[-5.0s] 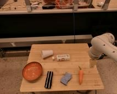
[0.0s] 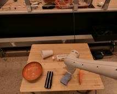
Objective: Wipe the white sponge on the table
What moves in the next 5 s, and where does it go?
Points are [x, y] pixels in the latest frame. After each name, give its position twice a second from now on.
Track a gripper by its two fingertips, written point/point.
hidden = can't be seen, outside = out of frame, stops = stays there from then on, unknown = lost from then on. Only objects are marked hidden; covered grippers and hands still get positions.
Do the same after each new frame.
robot's right gripper: [74, 78]/[63, 70] [73, 78]/[62, 70] [73, 78]/[62, 71] stops

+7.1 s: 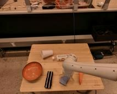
blue-grey sponge: [65, 79] [65, 80] [65, 80] [68, 79] [71, 79] [73, 77] [73, 72] [70, 69] [63, 69] [60, 72] [62, 75]
robot's right gripper: [72, 81]/[60, 77] [72, 81]/[59, 77] [68, 81]/[62, 79] [67, 80]/[63, 79] [72, 80]/[66, 78] [76, 78]/[70, 76] [74, 72]/[69, 70] [72, 70]/[67, 68] [65, 69]/[60, 68] [62, 73]/[57, 73] [62, 74]/[57, 73]

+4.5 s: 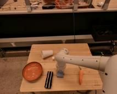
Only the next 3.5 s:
blue-grey sponge: [60, 72] [62, 75] [64, 79] [69, 84] [72, 80] [73, 76] [71, 72] [68, 71]
robot's right gripper: [62, 73]/[57, 73] [62, 74]/[57, 73] [66, 81]/[60, 80] [71, 84]/[67, 83] [74, 81]/[70, 80] [74, 76]/[70, 75] [72, 72]/[68, 71] [68, 71]/[65, 70]

